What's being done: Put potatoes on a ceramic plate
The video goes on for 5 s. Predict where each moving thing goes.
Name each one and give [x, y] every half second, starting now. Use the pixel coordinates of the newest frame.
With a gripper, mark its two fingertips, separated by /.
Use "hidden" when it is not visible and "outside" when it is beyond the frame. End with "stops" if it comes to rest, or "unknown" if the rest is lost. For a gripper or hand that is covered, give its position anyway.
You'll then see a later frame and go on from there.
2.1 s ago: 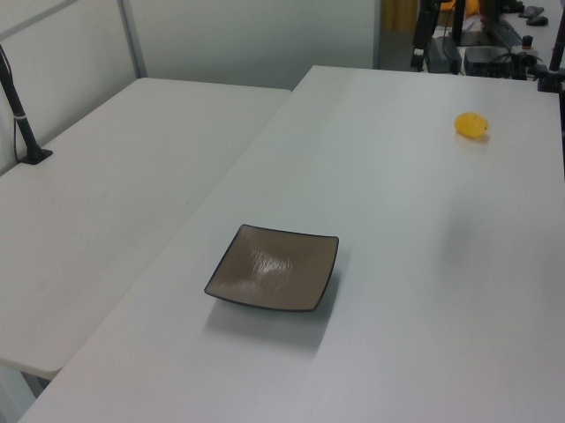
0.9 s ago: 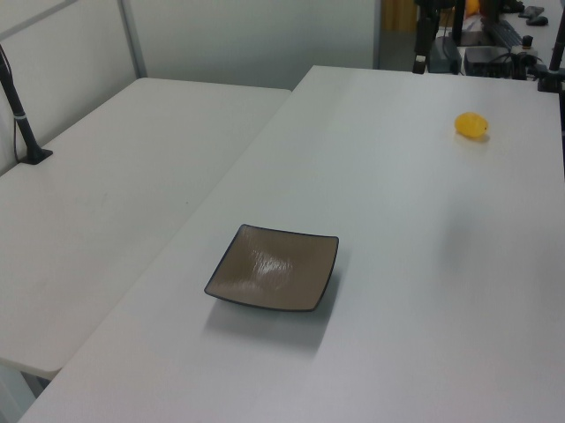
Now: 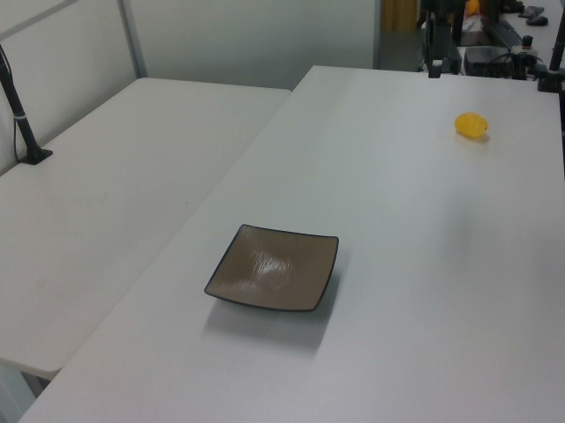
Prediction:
yellow potato: [471, 125] [471, 125] [471, 125] [471, 125] [471, 125] [471, 125] [471, 125] [472, 125] [473, 127] [466, 115] [452, 79]
gripper: [429, 65]/[433, 78] [442, 61]/[442, 74] [455, 53]/[449, 65] [466, 54]/[454, 67] [480, 79]/[467, 92] [483, 99]/[468, 112] [478, 114]/[465, 129] [477, 120]/[464, 134] [474, 125]/[465, 135] [467, 117]/[459, 127] [451, 80]/[445, 90]

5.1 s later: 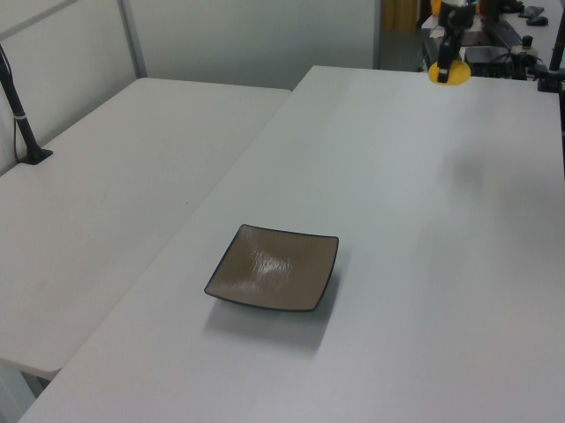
yellow potato: [449, 72] [427, 64] [378, 85] [328, 131] [295, 194] [283, 243] [277, 263] [273, 269] stops
gripper: [448, 75]/[442, 84] [423, 65]/[420, 75] [383, 79]/[380, 91] [320, 128]/[315, 139] [287, 191]/[280, 204] [276, 245]/[271, 260] [277, 256]/[272, 274] [274, 237]/[267, 264] [308, 153]/[298, 176] [394, 86]/[380, 107] [440, 64]/[424, 82]

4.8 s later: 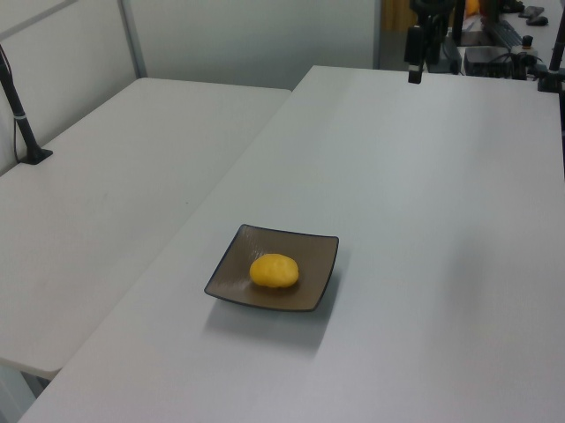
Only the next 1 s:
gripper: [431, 65]/[414, 83] [434, 68]/[425, 85] [418, 75]/[414, 93]

